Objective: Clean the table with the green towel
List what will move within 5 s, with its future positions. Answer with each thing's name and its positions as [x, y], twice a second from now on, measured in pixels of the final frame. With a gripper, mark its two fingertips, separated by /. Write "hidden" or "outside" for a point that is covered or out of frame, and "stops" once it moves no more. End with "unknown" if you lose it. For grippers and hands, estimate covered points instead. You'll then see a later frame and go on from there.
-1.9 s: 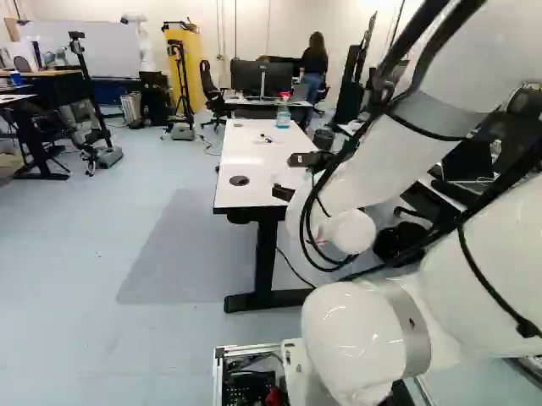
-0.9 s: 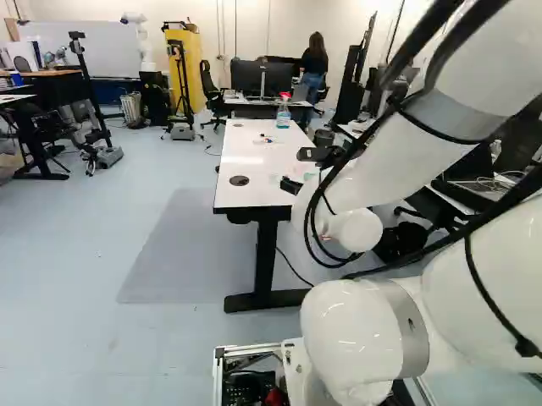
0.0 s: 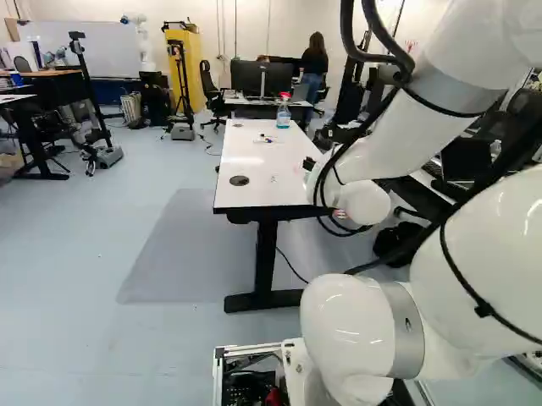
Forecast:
robot's right gripper: [311, 160]/[348, 164] [320, 159]/[356, 163] [320, 162]/[354, 167] [317, 168]/[350, 172] [313, 170]/[345, 172] [314, 175]/[346, 177] [316, 178]/[347, 181] [318, 179]/[344, 181] [329, 180]/[332, 180] [330, 176]/[332, 176] [332, 167]/[334, 168]

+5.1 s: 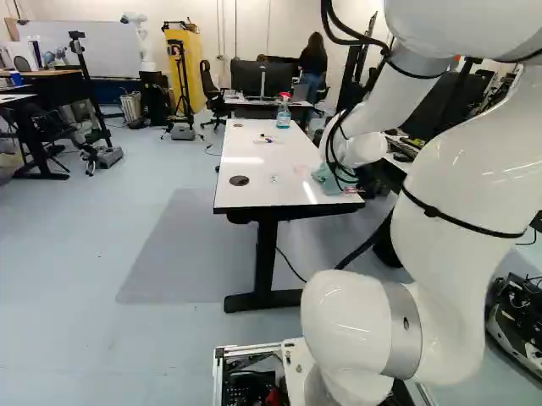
green towel: [331, 178] [332, 168] [329, 158] [324, 152] [320, 149] [317, 150] [317, 156] [316, 164] [316, 166] stops
robot's right gripper: [332, 166]/[334, 166] [333, 156]/[335, 156] [330, 146]/[332, 146] [324, 142]/[327, 142] [318, 139]/[320, 139] [316, 139]/[319, 139] [316, 146]/[318, 146] [316, 152]/[318, 152] [315, 156]/[317, 156] [314, 160]/[316, 160] [314, 163]/[316, 163]

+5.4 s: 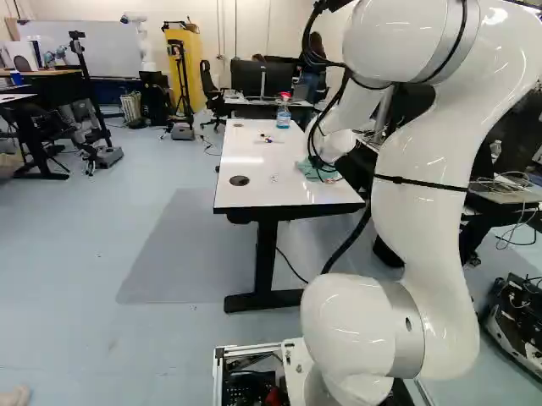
green towel: [317, 169] [316, 169] [309, 168] [302, 167] [303, 172] [310, 171] [314, 168] [312, 167] [309, 169] stops
robot's right gripper: [314, 166]/[316, 166] [313, 166]/[315, 166] [306, 164]/[308, 164] [298, 164]/[300, 164] [301, 169]/[303, 169] [309, 169]/[311, 169] [312, 165]/[314, 165] [308, 161]/[310, 161] [299, 161]/[301, 161] [299, 165]/[301, 165] [307, 169]/[309, 169]

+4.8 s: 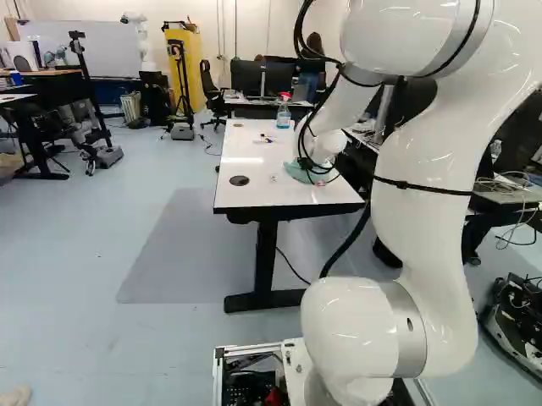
green towel: [306, 172] [310, 171] [314, 171] [318, 171] [321, 180] [321, 183] [317, 176] [314, 169] [313, 162] stops
robot's right gripper: [303, 168]/[305, 168] [311, 167]/[313, 167] [310, 164]/[312, 164] [318, 166]/[320, 167] [321, 177]/[323, 177] [321, 178]/[323, 178] [315, 167]/[318, 167] [310, 153]/[312, 153] [312, 150]/[314, 150] [310, 154]/[312, 154] [310, 157]/[312, 157]

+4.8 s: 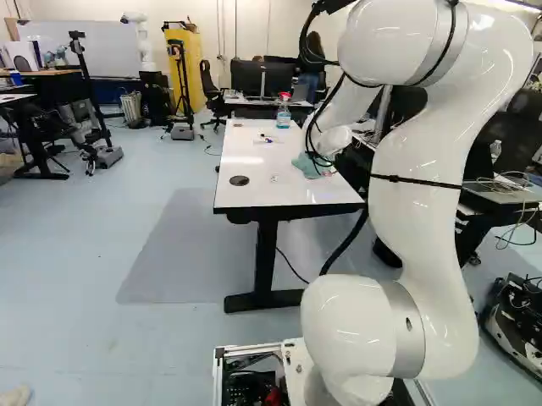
green towel: [312, 165] [312, 166] [313, 167] [313, 166] [312, 165] [308, 164] [302, 165] [300, 168] [305, 171] [311, 171] [317, 169]
robot's right gripper: [310, 157]/[312, 157] [310, 160]/[312, 160] [310, 166]/[312, 166] [310, 166]/[312, 166] [309, 164]/[311, 164] [304, 160]/[306, 160] [297, 162]/[299, 162] [294, 167]/[296, 167] [300, 171]/[302, 171] [310, 170]/[312, 170] [315, 166]/[317, 166]

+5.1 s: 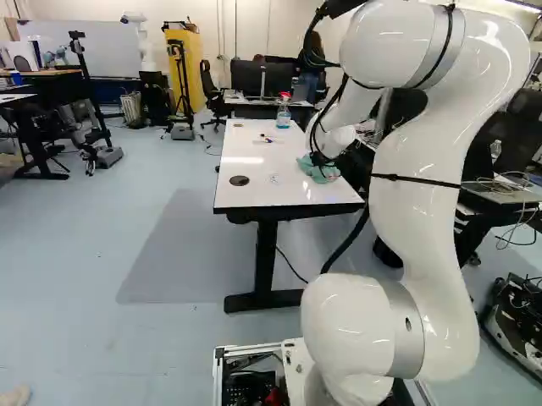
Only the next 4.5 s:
green towel: [318, 168] [310, 166] [302, 166] [300, 169] [306, 172] [312, 173] [315, 175] [317, 176] [314, 179] [311, 182]
robot's right gripper: [315, 165]/[317, 165] [307, 162]/[309, 162] [298, 163]/[300, 163] [296, 167]/[298, 167] [303, 171]/[305, 171] [312, 172]/[314, 172] [313, 171]/[315, 171] [314, 173]/[317, 173] [311, 174]/[313, 174] [309, 173]/[311, 173]

